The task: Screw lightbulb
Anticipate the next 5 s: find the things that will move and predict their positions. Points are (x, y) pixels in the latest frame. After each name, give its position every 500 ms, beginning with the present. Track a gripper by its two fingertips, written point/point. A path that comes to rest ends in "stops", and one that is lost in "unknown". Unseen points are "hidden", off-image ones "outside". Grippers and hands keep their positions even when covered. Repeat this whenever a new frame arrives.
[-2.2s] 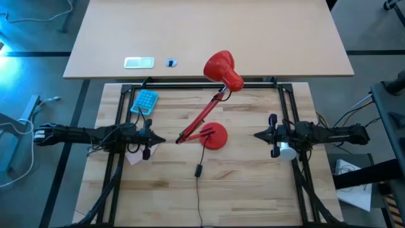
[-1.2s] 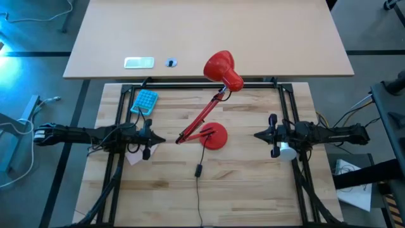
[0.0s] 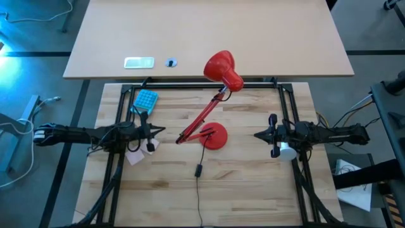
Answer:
red desk lamp: (211, 101) (211, 101) (211, 101) (211, 101) (211, 101) (211, 101) (211, 101) (211, 101) (210, 100) (210, 100) (208, 92)
robot's left gripper: (166, 129)/(166, 129) (166, 129)/(166, 129) (165, 122)/(165, 122) (159, 115)/(159, 115) (171, 114)/(171, 115) (178, 106)/(180, 115) (193, 105)/(200, 117) (207, 105)/(215, 117) (204, 102)/(212, 111) (208, 110)/(209, 111) (203, 97)/(204, 98)

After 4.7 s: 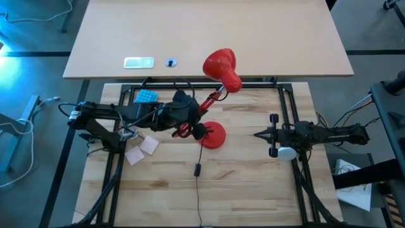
red desk lamp: (209, 99) (207, 87) (203, 106) (197, 113) (197, 116) (196, 120) (196, 123) stops
robot's left gripper: (206, 107)/(207, 109) (200, 94)/(201, 95) (204, 114)/(205, 115) (201, 125)/(201, 126) (202, 134)/(202, 136) (202, 134)/(201, 139) (198, 137)/(197, 148) (202, 139)/(204, 151) (207, 145)/(209, 156) (208, 145)/(209, 157) (208, 140)/(208, 151)
robot's right gripper: (253, 135)/(253, 135) (254, 135)/(254, 134) (258, 125)/(258, 124) (259, 123)/(259, 123) (250, 141)/(250, 132) (238, 149)/(239, 140) (233, 160)/(233, 151) (234, 155)/(234, 145) (235, 139)/(236, 129) (234, 141)/(235, 130) (234, 142)/(235, 131)

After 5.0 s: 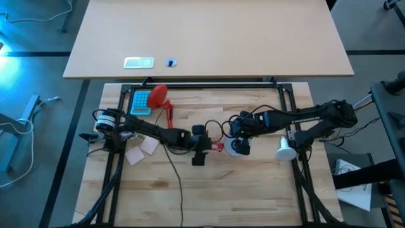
white lightbulb: (286, 150) (286, 150) (286, 150) (286, 150) (286, 150) (286, 150) (286, 150) (286, 150) (286, 150) (285, 151) (277, 157)
robot's left gripper: (208, 140)/(208, 151) (208, 140)/(207, 152) (207, 143)/(207, 149) (207, 144)/(207, 150) (208, 142)/(207, 148) (208, 142)/(207, 150) (208, 140)/(207, 151) (212, 150)/(214, 162) (202, 158)/(205, 171) (216, 163)/(220, 177) (222, 175)/(226, 189)
robot's right gripper: (234, 142)/(235, 131) (234, 142)/(235, 131) (233, 136)/(236, 125) (236, 127)/(240, 117) (239, 125)/(245, 115) (248, 138)/(250, 127) (267, 161)/(267, 147) (282, 164)/(282, 149) (286, 160)/(285, 146) (286, 159)/(285, 147) (286, 162)/(284, 150)

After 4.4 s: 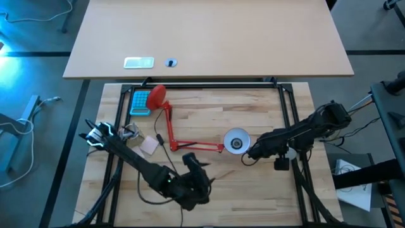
white lightbulb: (286, 150) (279, 156) (272, 162) (265, 168) (255, 165) (246, 166) (238, 171) (234, 172) (228, 156) (226, 143) (225, 134)
robot's left gripper: (211, 164)/(215, 177) (222, 170)/(226, 184) (222, 170)/(226, 182) (225, 176)/(227, 188) (221, 188)/(223, 202) (220, 187)/(222, 201) (213, 199)/(215, 213) (197, 202)/(201, 215) (200, 188)/(205, 200) (207, 168)/(211, 178) (212, 148)/(215, 157)
robot's right gripper: (286, 159)/(285, 147) (287, 160)/(285, 149) (268, 176)/(267, 165) (275, 171)/(273, 159) (269, 171)/(264, 160) (250, 172)/(247, 161) (241, 177)/(241, 168) (240, 181)/(239, 175) (233, 166)/(233, 159) (224, 150)/(225, 145) (224, 142)/(224, 136)

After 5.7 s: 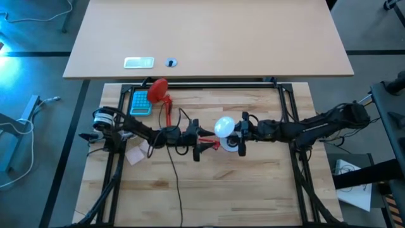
white lightbulb: (226, 127) (224, 130) (226, 133) (228, 135) (228, 134) (229, 132) (231, 130) (232, 130) (233, 131) (233, 134) (233, 137)
robot's left gripper: (216, 135)/(216, 143) (216, 132)/(216, 141) (224, 133)/(225, 142) (223, 133)/(224, 142) (223, 133)/(224, 142) (229, 131)/(230, 140) (227, 127)/(228, 136) stops
robot's right gripper: (223, 135)/(224, 129) (223, 137)/(223, 132) (224, 141)/(224, 135) (227, 144)/(228, 133) (232, 143)/(233, 130) (237, 140)/(238, 127) (237, 140)/(239, 128) (241, 140)/(242, 127) (241, 135)/(243, 122) (229, 132)/(232, 121) (231, 142)/(232, 131)

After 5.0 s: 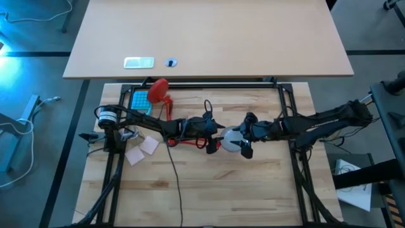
robot's left gripper: (225, 127)/(226, 136) (215, 128)/(217, 138) (224, 133)/(227, 142) (224, 133)/(227, 142) (223, 130)/(227, 140) (221, 128)/(224, 136) (222, 130)/(225, 139) (220, 123)/(223, 132) (221, 132)/(222, 142) (220, 137)/(221, 147) (215, 143)/(216, 150)
robot's right gripper: (231, 142)/(232, 131) (230, 141)/(232, 130) (230, 139)/(233, 129) (247, 128)/(252, 117) (246, 131)/(252, 121) (246, 138)/(251, 129) (246, 130)/(252, 122) (247, 137)/(253, 128) (252, 128)/(258, 119) (257, 127)/(259, 118) (257, 121)/(259, 116)

